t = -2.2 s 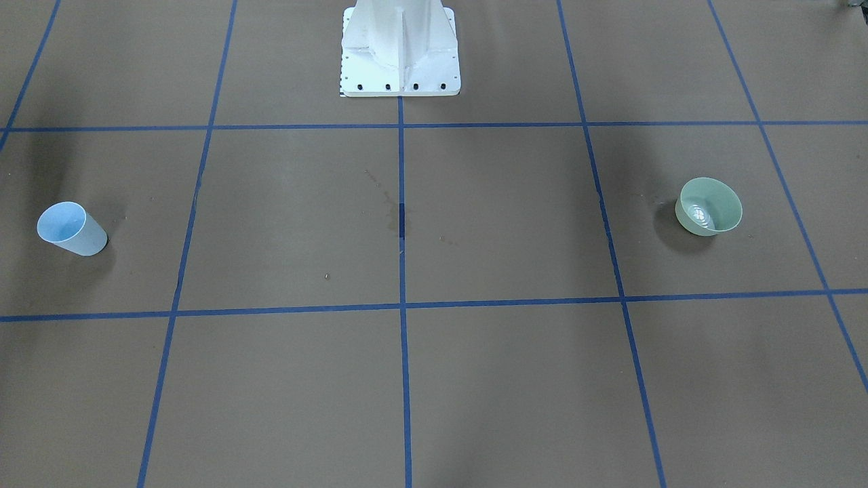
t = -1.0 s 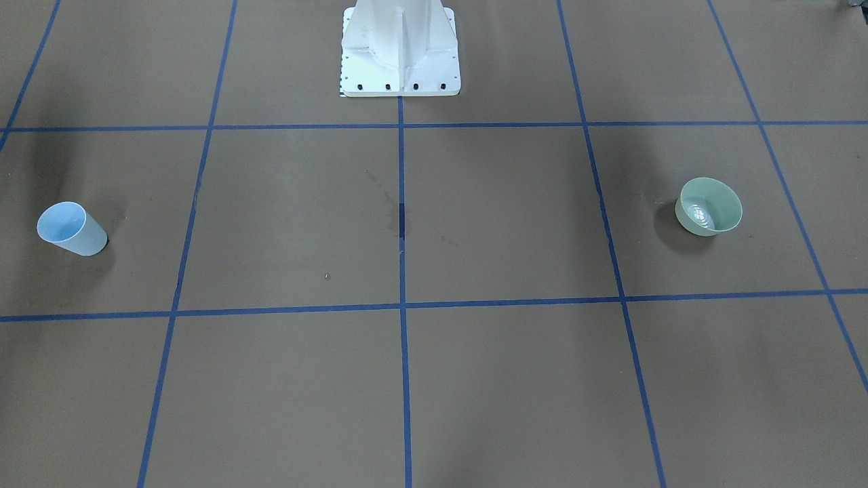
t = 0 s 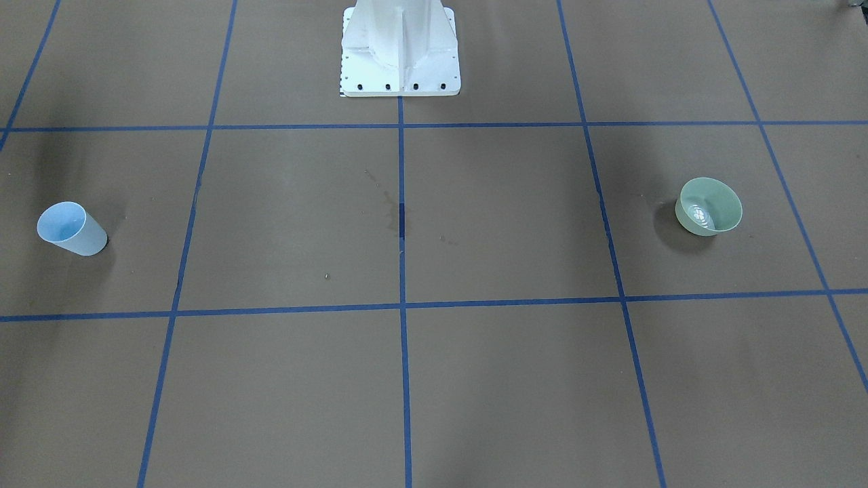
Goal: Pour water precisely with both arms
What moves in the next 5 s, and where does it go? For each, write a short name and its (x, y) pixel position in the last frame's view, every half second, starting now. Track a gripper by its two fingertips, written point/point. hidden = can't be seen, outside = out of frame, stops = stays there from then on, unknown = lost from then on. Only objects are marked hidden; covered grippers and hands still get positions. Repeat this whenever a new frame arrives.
pale green bowl: (708, 206) (708, 206) (708, 206) (707, 207) (706, 208) (703, 209) (618, 221) (539, 219) (464, 210) (400, 203) (398, 206)
robot's left gripper: outside (844, 219)/(796, 211) (784, 220)/(740, 212) (765, 218)/(727, 211) (746, 217)/(732, 215) (713, 209)/(712, 208) (659, 223)/(658, 223) (535, 221)/(534, 221) (441, 198)/(440, 198) (422, 203)/(421, 203) (421, 206)/(420, 206)

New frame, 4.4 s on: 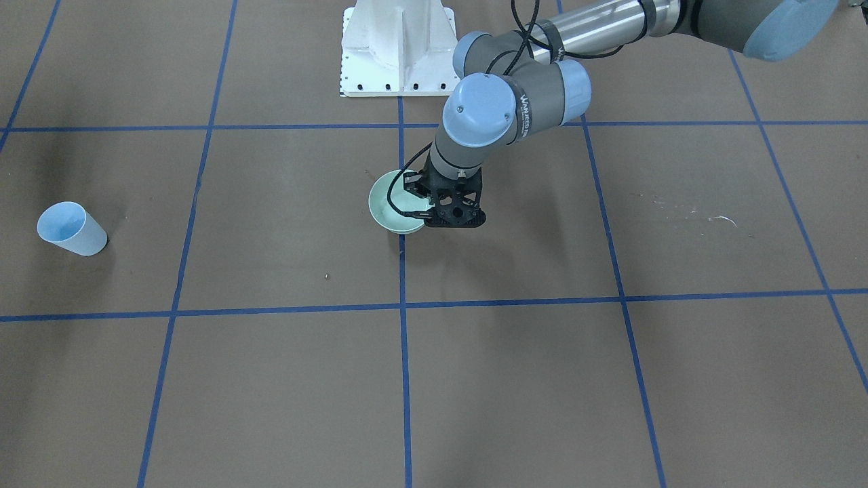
robot's left gripper: (423, 202)/(422, 202) (421, 206)/(420, 206) (424, 206)/(421, 206) (435, 204)/(412, 204) (446, 197)/(401, 200) (446, 195)/(398, 198) (449, 198)/(401, 202) stops
robot's right gripper: outside outside outside outside outside outside (7, 197)/outside (49, 187)/(7, 217) (78, 186)/(36, 217) (70, 190)/(25, 220) (79, 191)/(34, 222)

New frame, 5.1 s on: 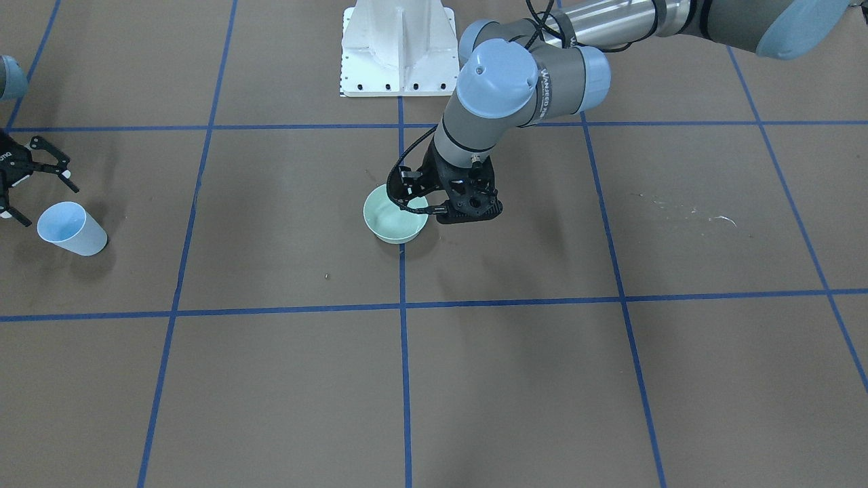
light blue cup: (72, 229) (72, 229) (72, 229) (72, 229) (72, 229) (72, 229) (72, 229) (75, 229) (83, 229) (142, 226) (203, 223)
robot's left gripper: (451, 201)/(402, 204) (453, 199)/(404, 203) (459, 196)/(410, 200) (461, 197)/(413, 201) (462, 198)/(414, 202) (463, 198)/(414, 202) (463, 198)/(414, 202) (464, 198)/(415, 202) (463, 193)/(414, 197) (486, 199)/(436, 204) (542, 229)/(492, 234)
robot's right gripper: (83, 193)/(39, 223) (92, 198)/(48, 229) (93, 200)/(48, 230) (98, 205)/(54, 235) (101, 211)/(56, 241) (102, 214)/(58, 243) (104, 216)/(60, 245) (102, 220)/(66, 244) (110, 221)/(78, 244) (133, 228)/(100, 252) (189, 235)/(155, 259)

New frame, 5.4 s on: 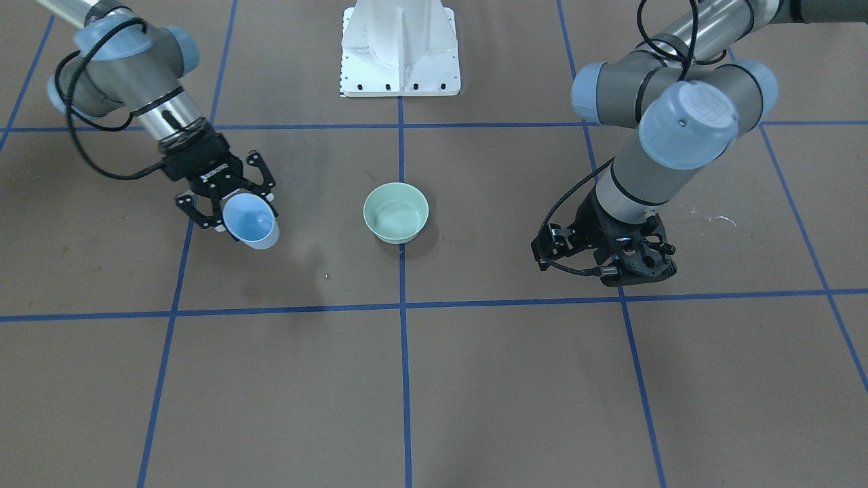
light blue cup: (251, 221) (332, 192) (351, 180) (355, 178) (357, 182) (356, 184) (353, 186) (351, 187) (359, 189) (333, 190) (293, 191)
robot's left gripper: (593, 260)/(542, 265) (640, 288)/(587, 292) (661, 296)/(606, 299) (666, 294)/(612, 298) (668, 293)/(615, 296) (670, 291)/(617, 295) (672, 290)/(620, 294) (672, 290)/(620, 294) (672, 290)/(619, 294) (670, 290)/(618, 294) (650, 289)/(598, 292)
robot's right gripper: (273, 217)/(240, 238) (352, 188)/(321, 206) (366, 176)/(338, 193) (362, 170)/(337, 187) (364, 174)/(342, 191) (365, 174)/(346, 193) (358, 175)/(341, 194) (354, 175)/(339, 196) (363, 177)/(346, 197) (361, 177)/(337, 195) (338, 177)/(303, 193)

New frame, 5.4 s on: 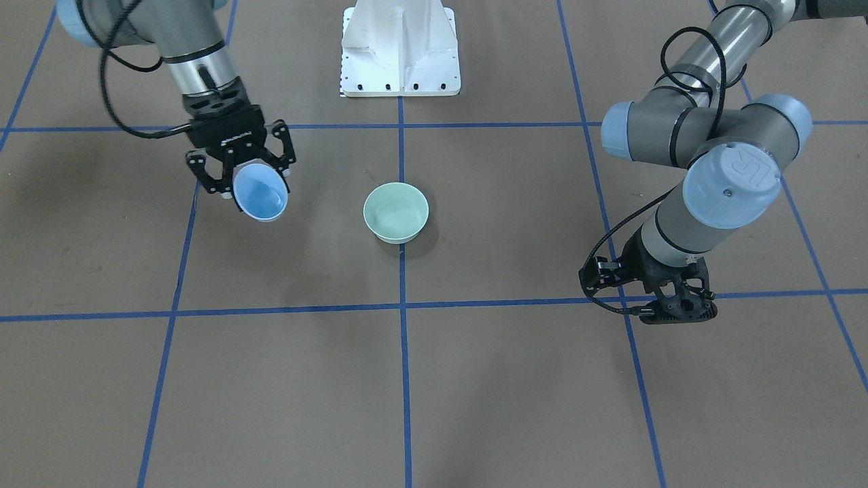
light blue cup: (260, 191) (169, 210) (78, 228) (33, 237) stops
robot's left gripper: (641, 288)/(588, 290) (638, 288)/(585, 289) (633, 286)/(581, 288) (633, 285)/(580, 288) (633, 285)/(581, 288) (633, 285)/(581, 288) (633, 285)/(580, 287) (631, 283)/(579, 286) (617, 273)/(565, 278) (541, 224)/(493, 229) (470, 181)/(425, 182)
robot's right gripper: (261, 199)/(221, 215) (141, 232)/(103, 248) (75, 239)/(39, 257) (57, 229)/(22, 247) (58, 230)/(21, 248) (62, 228)/(22, 248) (60, 220)/(11, 245) (44, 193)/outside (19, 162)/outside outside outside

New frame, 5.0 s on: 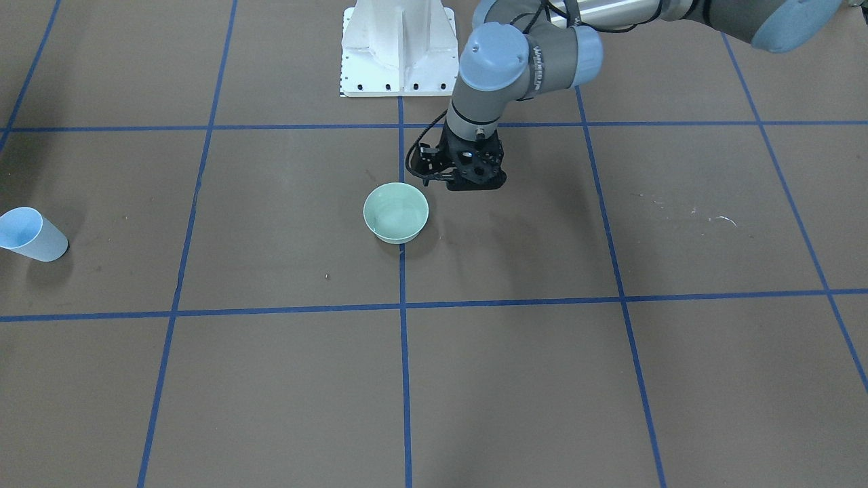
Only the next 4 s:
pale green bowl: (396, 213) (396, 213) (396, 213) (394, 214) (391, 215) (391, 216) (462, 221) (537, 224) (650, 213)
robot's left gripper: (473, 182)/(427, 183) (439, 177)/(395, 177) (443, 199)/(399, 200) (441, 209)/(401, 210) (419, 211)/(416, 211) (419, 213)/(419, 213) (451, 218)/(450, 218) (568, 228)/(567, 228) (679, 218)/(679, 218)

